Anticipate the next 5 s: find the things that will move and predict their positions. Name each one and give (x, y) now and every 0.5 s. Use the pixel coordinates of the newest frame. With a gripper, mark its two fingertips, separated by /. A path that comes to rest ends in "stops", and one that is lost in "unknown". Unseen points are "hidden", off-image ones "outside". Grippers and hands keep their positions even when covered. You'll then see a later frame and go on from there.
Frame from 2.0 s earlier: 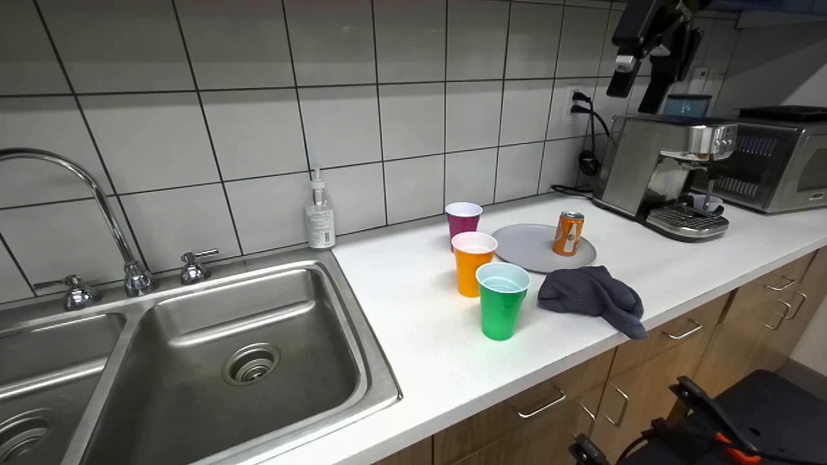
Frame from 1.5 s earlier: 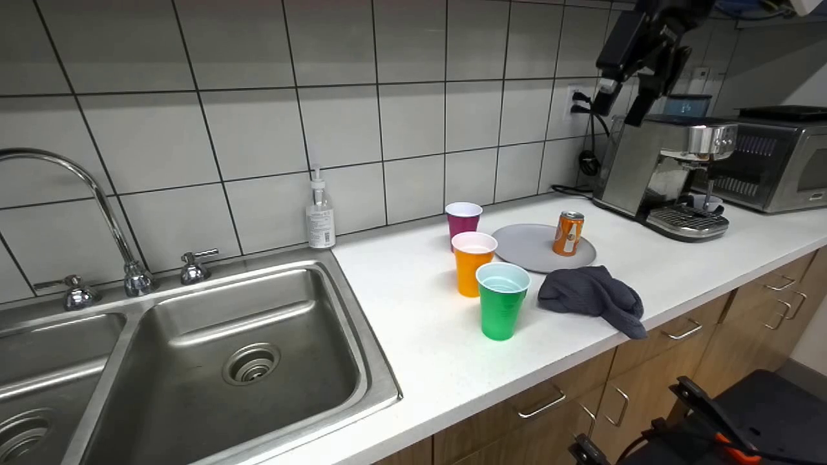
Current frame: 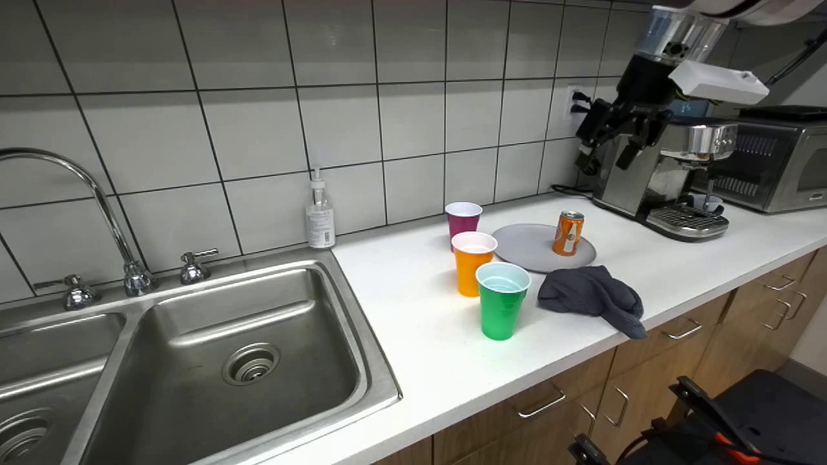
gripper: (619, 167)/(583, 169) (616, 173)/(581, 176) (616, 178)/(581, 182) (612, 184)/(578, 189) (608, 191)/(574, 197) (605, 194)/(572, 199) (601, 199)/(568, 204) (599, 199)/(568, 204) (597, 201)/(566, 206) stops

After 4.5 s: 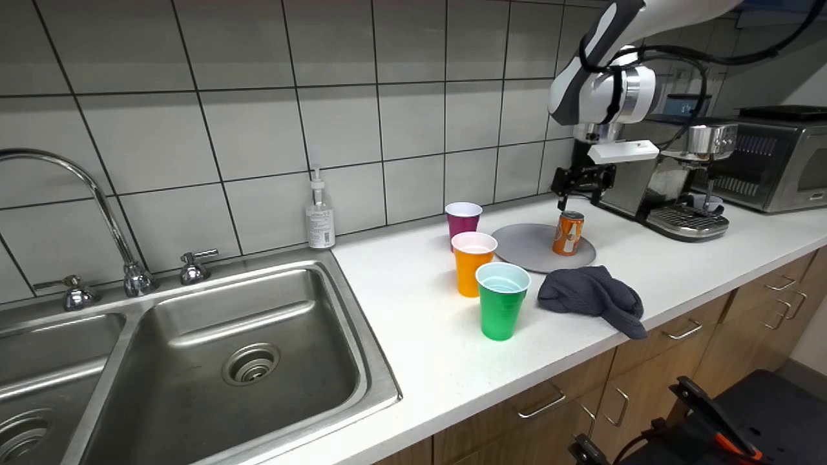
gripper: (593, 205)/(563, 210) (592, 205)/(563, 210) (592, 205)/(563, 210) (590, 208)/(561, 214) (590, 214)/(561, 220) (590, 219)/(561, 225) (587, 222)/(559, 228) (581, 226)/(560, 231) (579, 226)/(560, 230) (579, 220)/(561, 224) (590, 212)/(570, 216)

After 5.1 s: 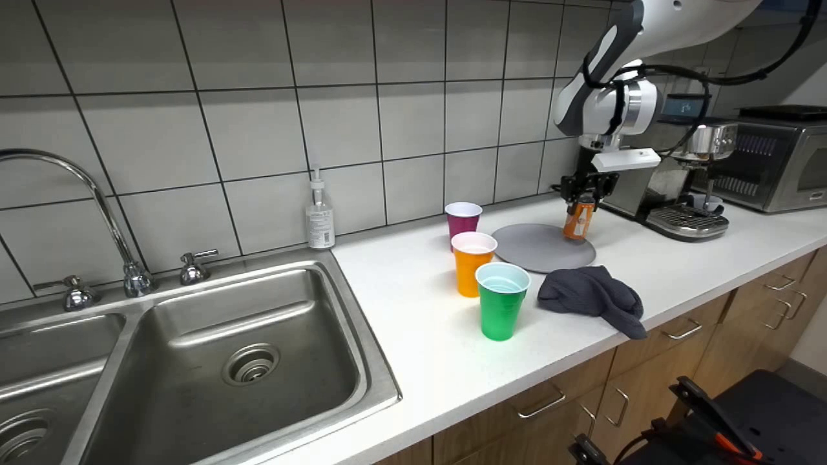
orange soda can: (579, 220) (593, 211) (608, 215) (618, 222) stops
gripper: (591, 211)/(572, 215) (606, 205)/(586, 208) (622, 208)/(601, 210) (634, 215)/(612, 217) (635, 219)/(612, 221) (640, 209)/(606, 212) (631, 201)/(597, 204) (609, 199)/(577, 202) (584, 204)/(553, 209) (566, 207)/(536, 211) (550, 208)/(520, 213)

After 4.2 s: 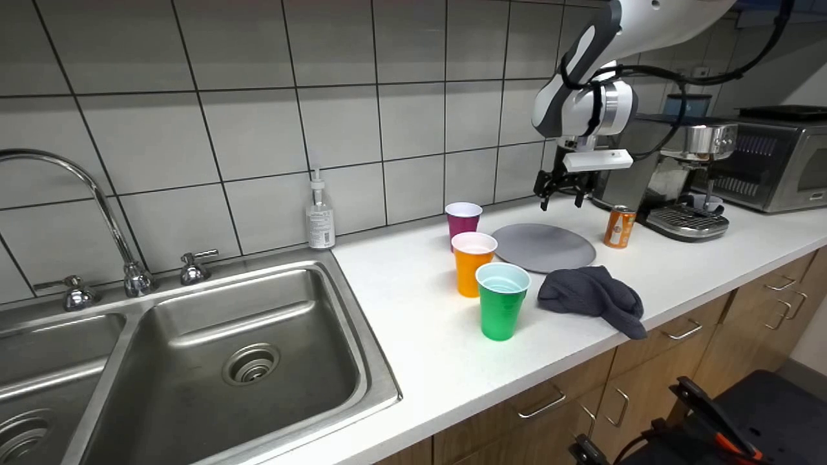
gripper: (576, 206)/(545, 210) (560, 208)/(530, 212) (544, 208)/(514, 213) (529, 206)/(499, 210) (519, 205)/(490, 209) (508, 204)/(479, 208) (501, 205)/(472, 209) (496, 207)/(468, 211) (494, 208)/(467, 213) (487, 214)/(472, 216) (479, 214)/(478, 214)

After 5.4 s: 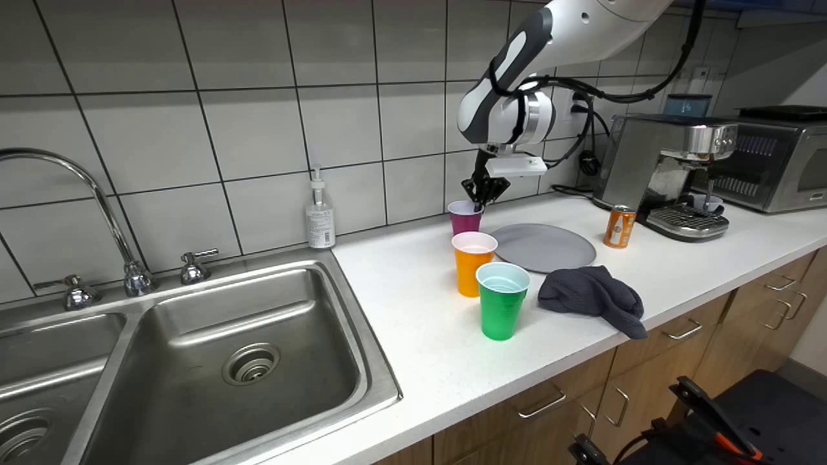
purple plastic cup: (465, 223) (467, 216) (470, 209) (472, 203) (486, 201) (501, 199) (514, 200) (524, 204) (529, 207) stops
gripper: (479, 213)/(478, 213) (481, 211)/(480, 211) (483, 201)/(482, 201) (487, 191)/(486, 191) (500, 190)/(498, 190) (517, 189)/(515, 189) (530, 189)/(528, 189) (540, 192)/(539, 192) (545, 195)/(544, 195) (545, 198)/(544, 198) (547, 202)/(546, 202)

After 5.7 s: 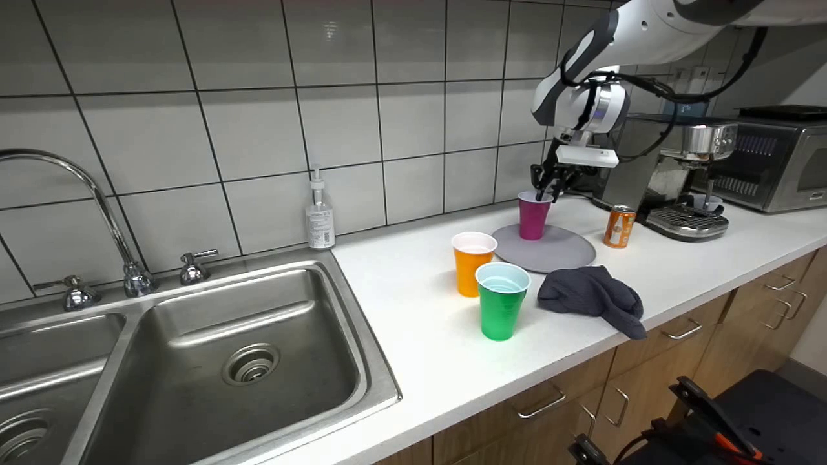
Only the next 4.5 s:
gripper: (552, 202)/(539, 202) (561, 195)/(532, 195) (560, 190)/(531, 190) (556, 189)/(527, 189) (551, 192)/(521, 192) (551, 196)/(520, 198) (550, 202)/(519, 205) (542, 208)/(512, 213) (527, 216)/(499, 222) (517, 221)/(491, 230)

